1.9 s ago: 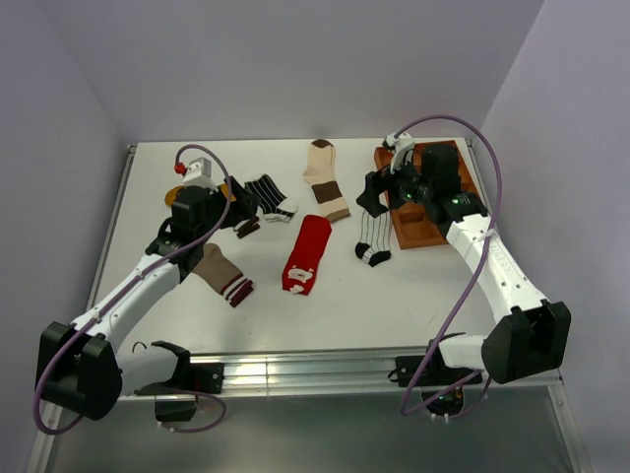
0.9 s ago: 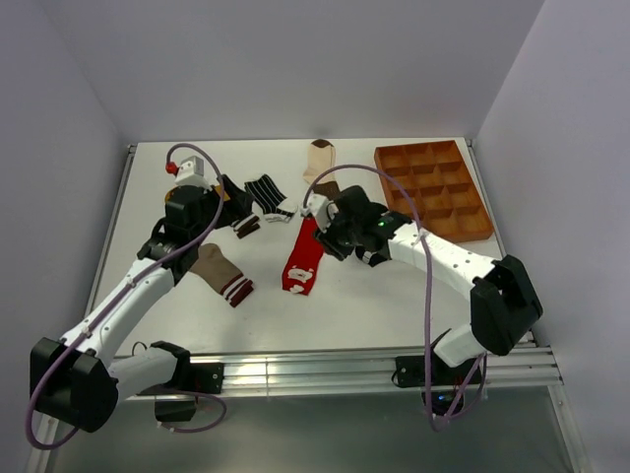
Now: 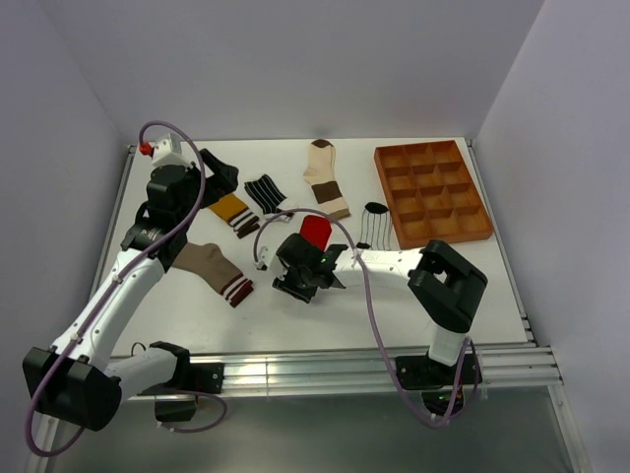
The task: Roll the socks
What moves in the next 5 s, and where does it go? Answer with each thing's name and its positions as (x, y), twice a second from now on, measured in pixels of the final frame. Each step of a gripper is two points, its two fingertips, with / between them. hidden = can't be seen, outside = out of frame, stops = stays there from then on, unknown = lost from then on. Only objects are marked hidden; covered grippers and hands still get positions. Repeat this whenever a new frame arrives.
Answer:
red sock with white pattern: (307, 254) (307, 254) (307, 254) (308, 257) (312, 268) (320, 264) (321, 260) (323, 261) (324, 259) stops
robot's left gripper: (208, 182)/(234, 169) (215, 190)/(241, 178) (220, 198)/(244, 186) (233, 221)/(251, 214) (278, 243)/(286, 242) (295, 273)/(305, 275) (307, 272)/(316, 277) (310, 280)/(320, 285) (314, 284)/(324, 290) (316, 284)/(325, 289) (317, 282)/(320, 283)
robot's right gripper: (296, 297)/(300, 287) (296, 296)/(301, 284) (298, 294)/(300, 289) (312, 292)/(312, 291) (317, 303)/(317, 303) (323, 298)/(323, 298) (320, 293)/(320, 293) (323, 294)/(323, 294) (328, 291)/(328, 291) (329, 286)/(329, 286) (329, 285)/(329, 285)

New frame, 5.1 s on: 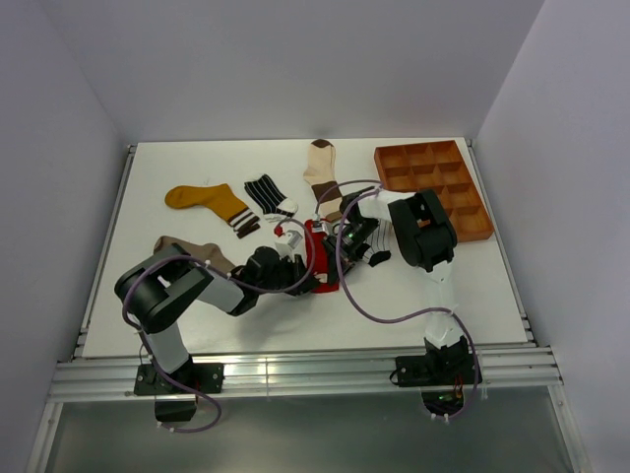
red sock with white pattern: (321, 255) (319, 255) (309, 262) (307, 269) (307, 271) (307, 272) (306, 274) (307, 275) (315, 271) stops
robot's left gripper: (319, 282)/(319, 282) (320, 284)/(320, 284) (308, 292)/(308, 292) (305, 301)/(305, 301) (304, 302)/(304, 302) (303, 304)/(303, 304) (291, 296)/(299, 291) (281, 286)/(291, 282) (300, 281)/(310, 281) (309, 286)/(317, 288) (310, 293)/(318, 295)
robot's right gripper: (329, 285)/(329, 285) (329, 274)/(335, 271) (344, 272)/(349, 263) (329, 311)/(328, 296) (317, 317)/(314, 302) (310, 307)/(309, 302) (308, 298)/(308, 297) (310, 303)/(310, 303) (317, 300)/(317, 300) (317, 299)/(317, 298) (323, 294)/(324, 294)

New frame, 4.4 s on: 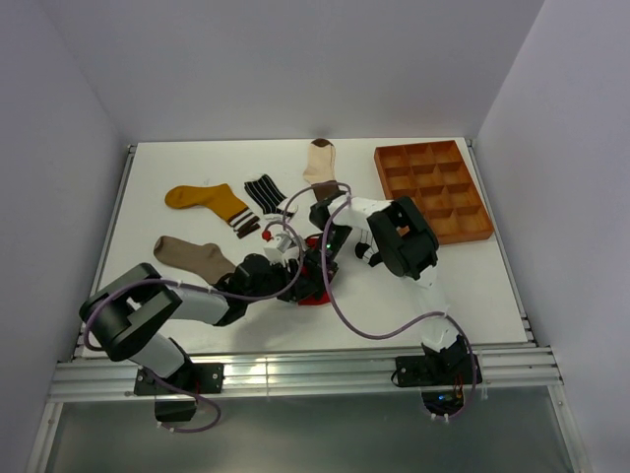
red sock with white pattern: (316, 270) (316, 270) (315, 271) (313, 276) (303, 280) stops
robot's left gripper: (309, 285)/(317, 286) (310, 293)/(318, 295) (316, 295)/(316, 295) (314, 300)/(314, 300) (300, 306)/(300, 306) (298, 309)/(298, 309) (298, 310)/(298, 310) (298, 310)/(298, 310) (297, 311)/(297, 311) (293, 301)/(293, 301) (279, 298)/(284, 295)
robot's right gripper: (316, 299)/(317, 299) (323, 294)/(323, 294) (323, 293)/(325, 293) (328, 283)/(333, 276) (335, 290)/(337, 274) (321, 322)/(318, 304) (313, 316)/(310, 298) (313, 322)/(309, 305) (306, 313)/(305, 308) (303, 299)/(303, 297) (307, 305)/(307, 303)

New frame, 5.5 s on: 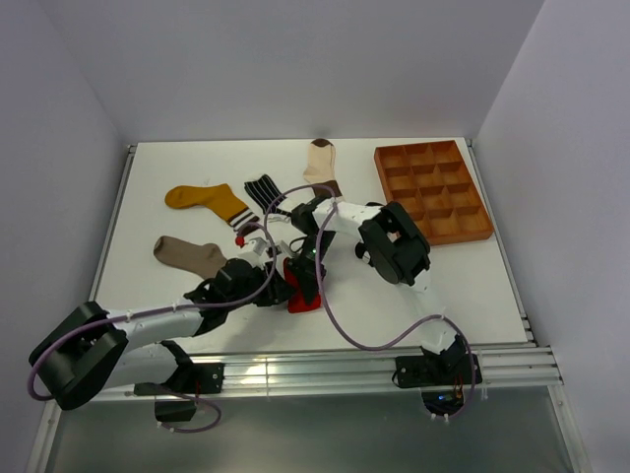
robot's left gripper: (286, 290)/(295, 289) (299, 287)/(308, 289) (302, 290)/(310, 293) (305, 291)/(311, 293) (314, 291)/(314, 291) (310, 293)/(310, 293) (308, 296)/(308, 296) (307, 303)/(307, 303) (306, 305)/(306, 305) (305, 302)/(305, 302) (304, 294)/(305, 294)
robot's right gripper: (307, 304)/(308, 303) (309, 300)/(309, 299) (311, 296)/(312, 296) (314, 293)/(315, 294) (317, 292)/(321, 292) (325, 273)/(331, 270) (335, 278)/(339, 264) (325, 311)/(322, 291) (317, 319)/(312, 302) (314, 306)/(313, 299) (318, 295)/(317, 292)

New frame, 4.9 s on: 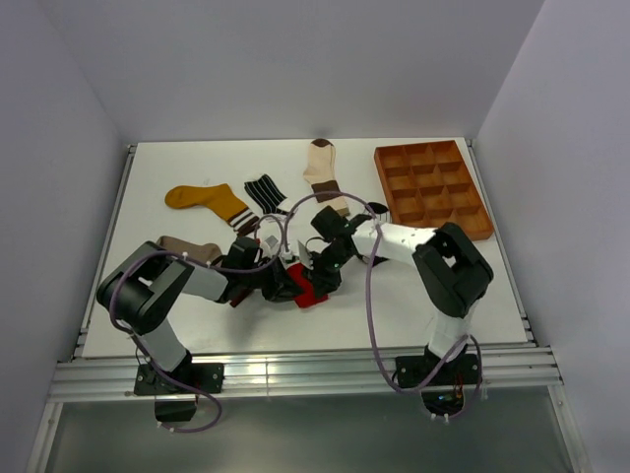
red sock with white pattern: (308, 285) (313, 284) (315, 283) (319, 283) (322, 283) (325, 282) (327, 281) (322, 286) (317, 294) stops
robot's left gripper: (304, 295)/(304, 295) (297, 295)/(301, 292) (290, 290)/(301, 288) (305, 276)/(316, 279) (314, 288)/(323, 291) (321, 289)/(321, 289) (324, 285)/(324, 285) (318, 294)/(318, 294) (311, 302)/(311, 302) (311, 301)/(311, 301) (310, 298)/(312, 296)
robot's right gripper: (317, 296)/(317, 292) (322, 295)/(322, 293) (325, 295)/(325, 294) (325, 295)/(326, 294) (328, 295)/(329, 294) (329, 295)/(332, 294) (336, 277)/(342, 272) (347, 276)/(351, 262) (331, 312)/(329, 292) (323, 316)/(319, 300) (321, 300)/(321, 296)

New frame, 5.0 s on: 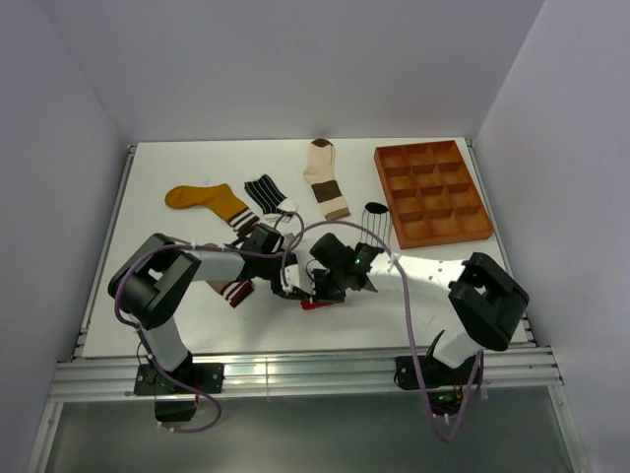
red sock with white pattern: (316, 293) (316, 288) (316, 287) (316, 286) (317, 286) (319, 285) (322, 284) (324, 283) stops
robot's left gripper: (310, 298)/(312, 296) (295, 290)/(299, 288) (286, 279)/(299, 278) (303, 276)/(315, 279) (310, 279)/(318, 281) (318, 279)/(320, 280) (322, 279)/(323, 279) (322, 279)/(323, 279) (315, 281)/(320, 282) (322, 279)/(322, 279) (322, 280)/(322, 280)
robot's right gripper: (321, 300)/(321, 296) (320, 292)/(320, 290) (320, 291)/(321, 289) (320, 291)/(320, 290) (321, 290)/(321, 289) (323, 289)/(324, 287) (327, 287)/(331, 282) (328, 284)/(330, 283) (327, 285)/(329, 284) (328, 281)/(334, 275) (354, 246)/(362, 235)

